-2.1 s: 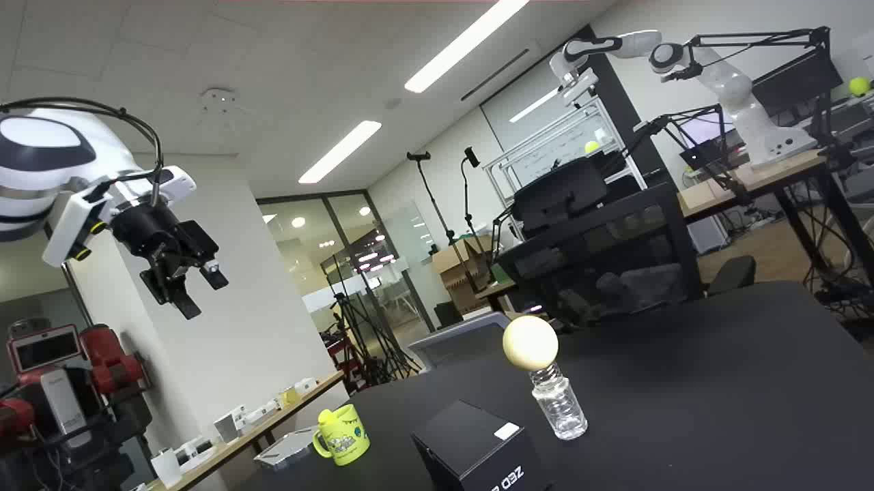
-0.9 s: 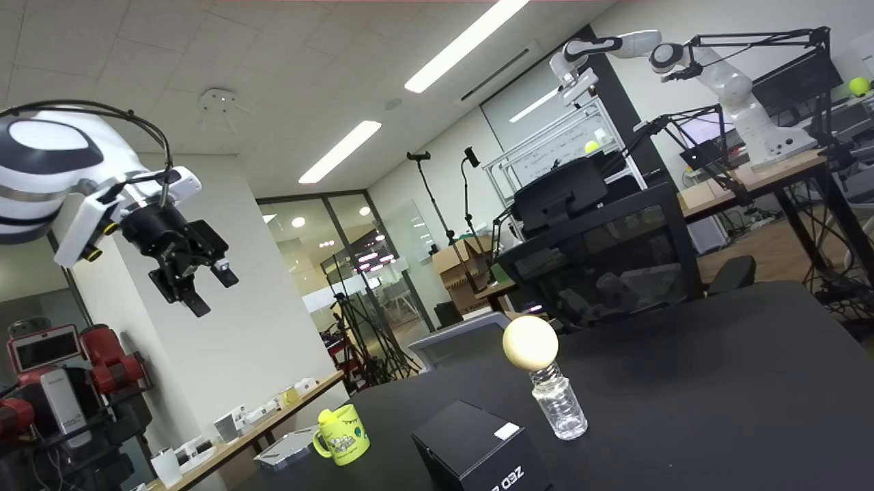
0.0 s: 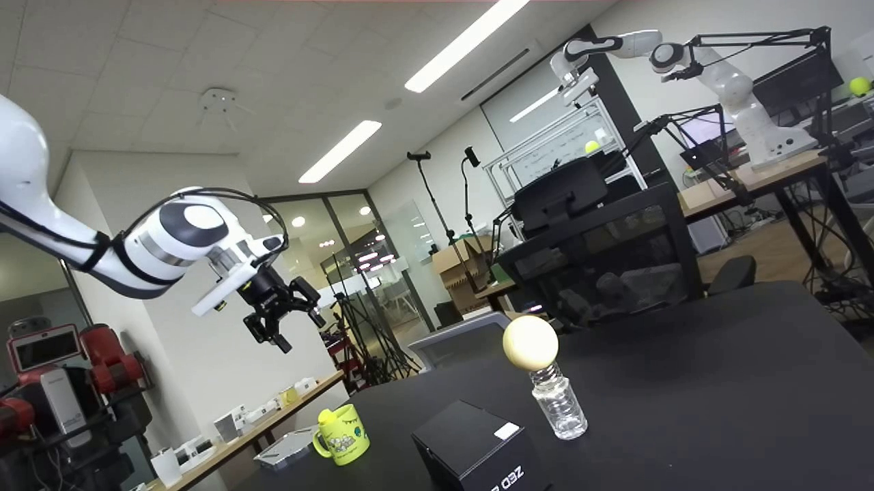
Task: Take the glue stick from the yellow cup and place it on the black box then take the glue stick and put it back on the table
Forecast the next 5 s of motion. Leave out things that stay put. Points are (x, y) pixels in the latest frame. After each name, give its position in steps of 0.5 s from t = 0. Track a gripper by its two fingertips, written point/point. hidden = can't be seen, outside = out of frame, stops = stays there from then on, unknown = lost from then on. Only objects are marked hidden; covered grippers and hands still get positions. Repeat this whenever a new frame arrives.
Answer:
green and yellow glue stick: (339, 435) (339, 435) (339, 435) (339, 435) (339, 435) (341, 433) (344, 396) (344, 351) (368, 337) (406, 364) (425, 385)
yellow cup: (343, 435) (343, 435) (343, 435) (343, 435) (343, 435) (344, 434) (354, 431) (362, 430) stops
gripper: (321, 326)/(290, 349) (313, 366)/(281, 382) (318, 390)/(285, 406) (330, 401)/(297, 419) (335, 413)/(313, 426) (338, 412)/(326, 420) (333, 380)/(322, 387) (331, 325)/(320, 334) (356, 311)/(346, 320) (395, 336)/(383, 344) (420, 360)/(408, 365)

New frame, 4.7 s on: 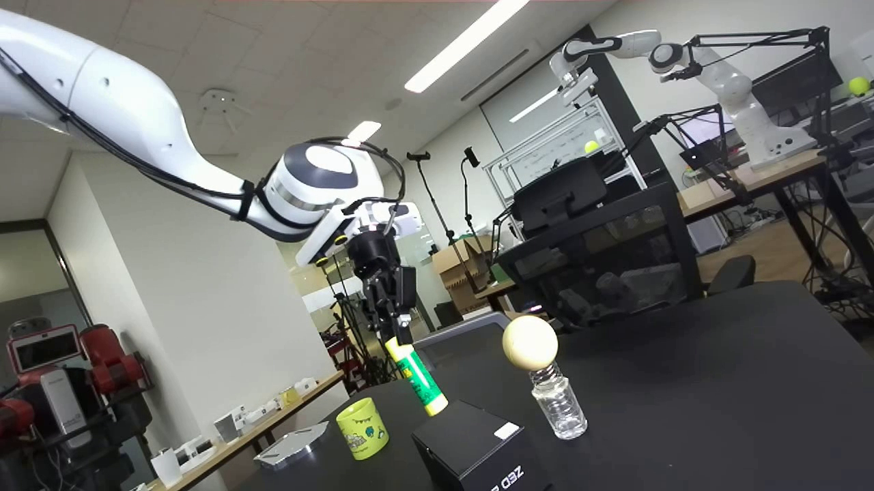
green and yellow glue stick: (417, 376) (430, 389) (436, 396) stops
gripper: (406, 345)/(393, 353) (422, 367)/(410, 370) (431, 355)/(406, 363) (408, 324)/(378, 341) (385, 313)/(360, 330) (389, 319)/(364, 336) (415, 313)/(391, 327) (421, 328)/(398, 340) (428, 328)/(403, 335) (433, 344)/(407, 351) (436, 366)/(409, 372)

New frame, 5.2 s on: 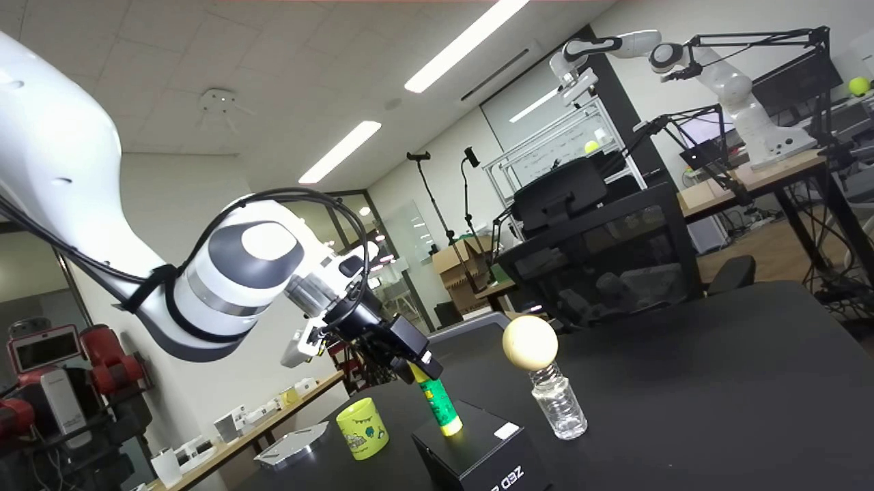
green and yellow glue stick: (436, 396) (436, 393) (429, 367) (410, 332) (382, 336) (354, 341) (344, 345) (338, 365) (347, 379) (349, 393) (354, 406)
gripper: (437, 373)/(413, 378) (437, 378)/(426, 380) (435, 352)/(426, 355) (406, 312)/(398, 315) (356, 328)/(348, 332) (355, 329)/(347, 333) (351, 330)/(342, 335) (340, 351)/(328, 358) (350, 363)/(338, 370) (353, 378)/(340, 385) (354, 388)/(341, 395)

